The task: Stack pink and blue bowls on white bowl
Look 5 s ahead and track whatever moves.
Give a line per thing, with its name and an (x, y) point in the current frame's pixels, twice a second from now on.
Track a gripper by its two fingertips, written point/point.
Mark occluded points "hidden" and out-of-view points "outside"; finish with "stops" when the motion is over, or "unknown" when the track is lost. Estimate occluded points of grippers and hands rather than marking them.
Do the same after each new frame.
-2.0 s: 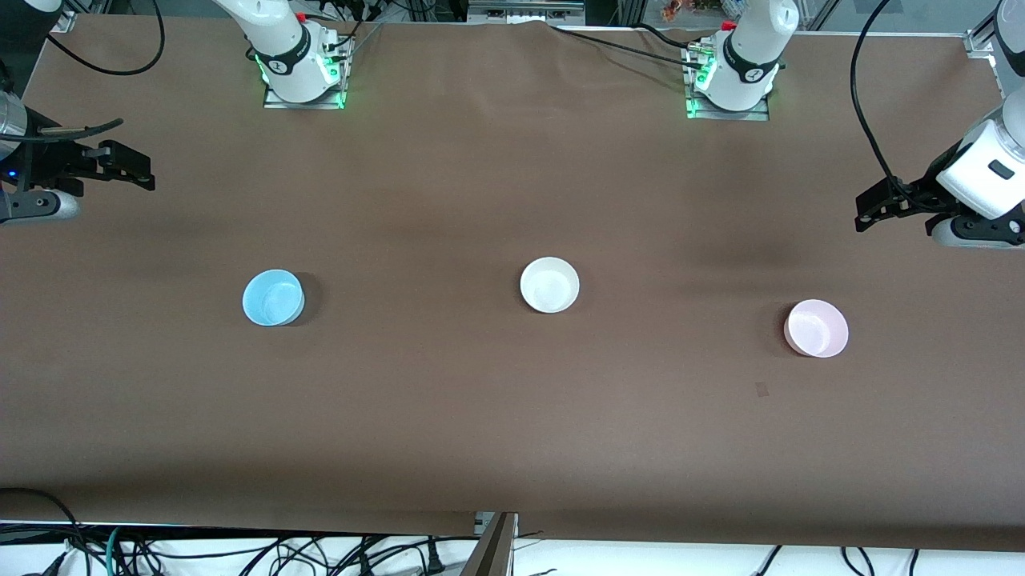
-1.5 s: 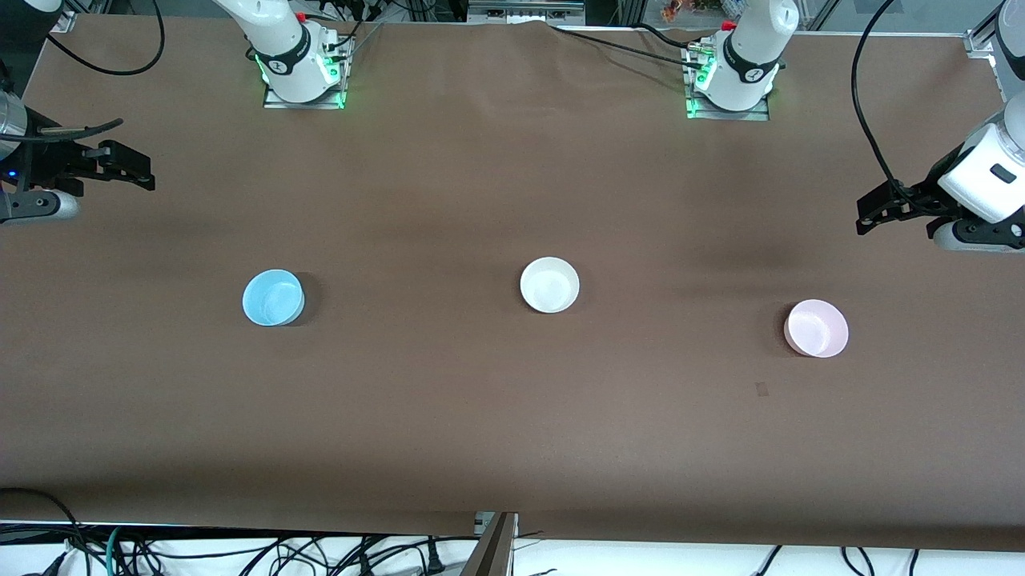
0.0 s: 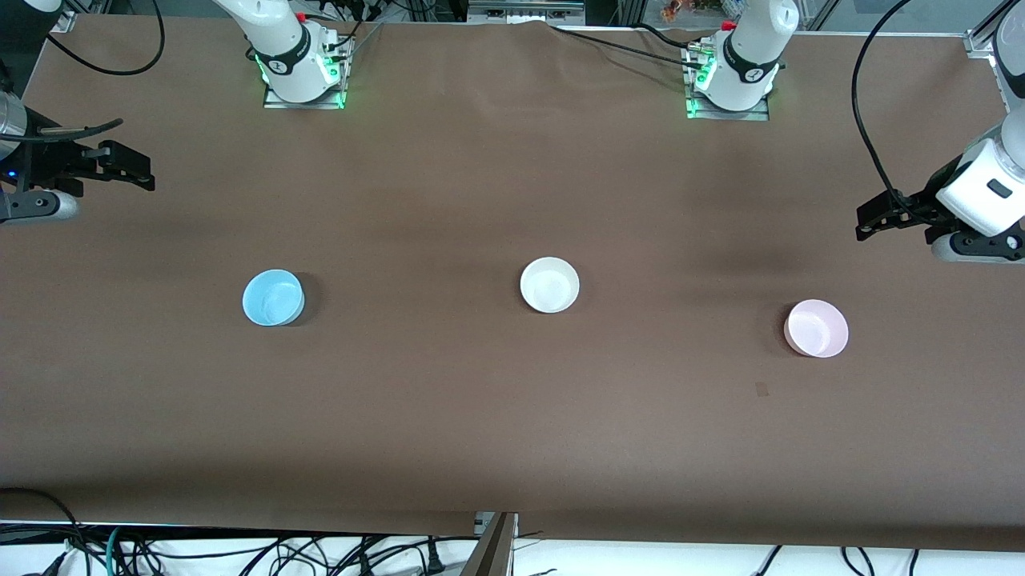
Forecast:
pink bowl: (817, 328) (817, 328) (817, 328) (817, 328) (816, 327) (813, 324) (810, 321) (754, 310) (686, 299) (630, 292) (574, 285)
robot's left gripper: (860, 234)/(924, 236) (875, 277)/(934, 283) (854, 324)/(904, 345) (837, 325)/(878, 347) (830, 330)/(867, 355) (834, 339)/(843, 346) (838, 343)/(839, 344) (789, 323)/(790, 324) (687, 303)/(688, 303) (588, 289)/(590, 290) (584, 289)/(585, 290)
robot's right gripper: (83, 190)/(149, 185) (83, 191)/(148, 185) (83, 192)/(148, 186) (83, 192)/(149, 187) (82, 197)/(148, 192) (87, 206)/(152, 200) (110, 219)/(173, 213) (125, 229)/(185, 223) (159, 268)/(212, 262) (180, 287)/(228, 283) (184, 291)/(228, 289)

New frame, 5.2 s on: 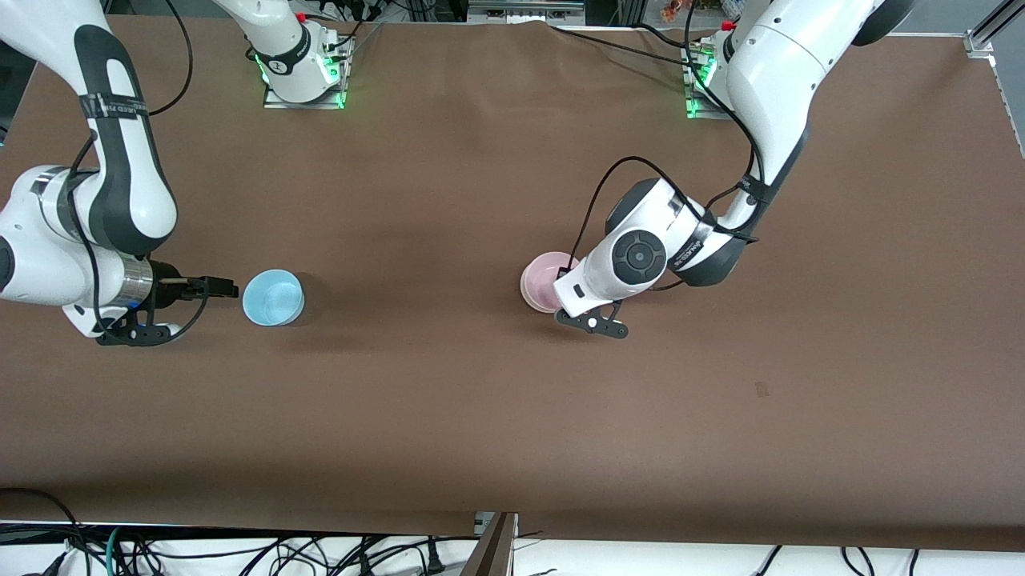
blue bowl: (274, 298) (274, 298) (274, 298) (274, 298) (274, 298) (274, 298) (274, 298) (274, 298) (276, 297) (280, 296) (332, 294)
robot's left gripper: (580, 287)/(582, 287) (576, 287)/(577, 287) (575, 288)/(576, 288) (565, 287)/(589, 294) (618, 293)/(666, 302) (747, 280)/(809, 284) (836, 221)/(904, 223) (836, 224)/(900, 224) (837, 221)/(899, 220) (853, 218)/(917, 221) (848, 209)/(912, 213)
robot's right gripper: (191, 295)/(233, 293) (195, 302)/(236, 298) (197, 303)/(237, 300) (198, 307)/(239, 303) (202, 309)/(242, 305) (216, 298)/(254, 296) (215, 290)/(253, 289) (219, 295)/(255, 295) (233, 296)/(255, 296) (252, 297)/(253, 297) (266, 302)/(267, 301)

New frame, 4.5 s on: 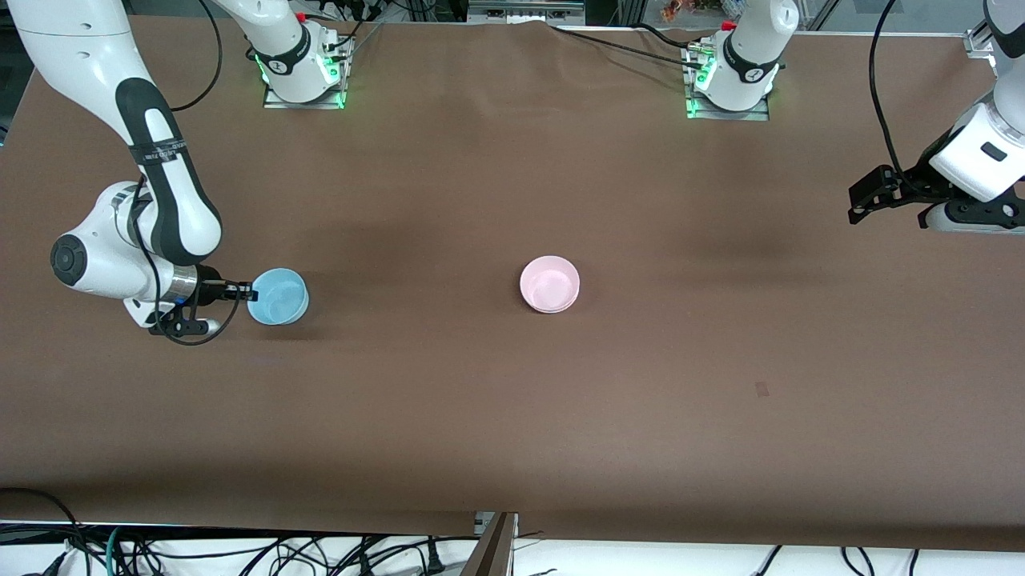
blue bowl: (279, 296) (331, 295) (383, 293) (460, 286) (534, 279) (542, 281) (550, 284) (553, 281) (550, 275) stops
robot's right gripper: (252, 297)/(253, 297) (265, 301)/(266, 301) (348, 298)/(349, 297) (443, 282)/(444, 282) (510, 274)/(511, 274) (524, 277)/(525, 277) (528, 279)/(529, 280) (530, 278)/(531, 278) (524, 267)/(525, 267) stops

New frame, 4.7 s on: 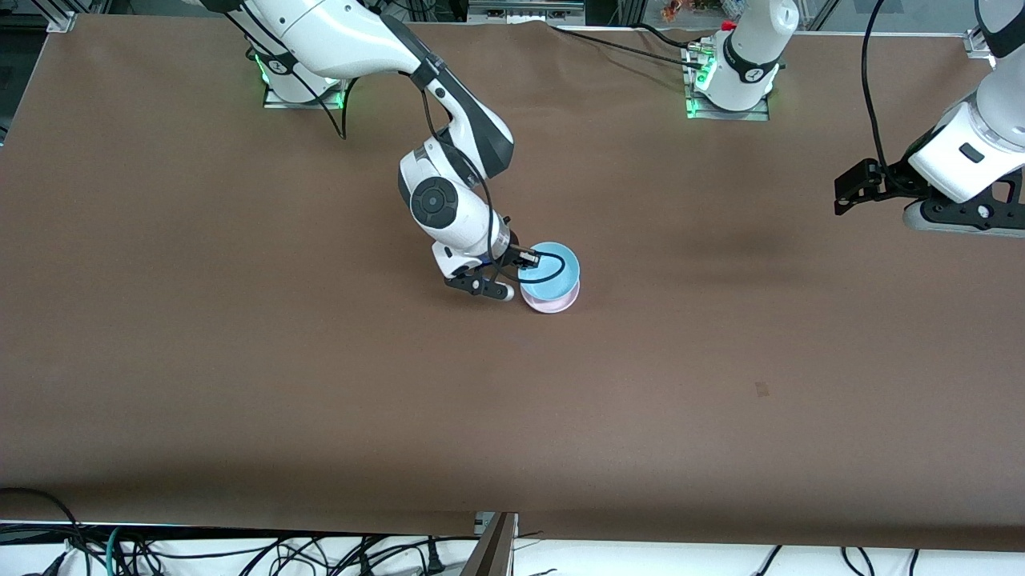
robot's right gripper: (522, 266)/(523, 266) (523, 264)/(524, 264) (521, 266)/(522, 266) (520, 268)/(521, 269) (523, 273)/(524, 273) (513, 275)/(533, 280) (457, 284)/(502, 292) (328, 300)/(378, 291) (207, 253)/(266, 245) (111, 213)/(177, 210) (98, 195)/(167, 193)

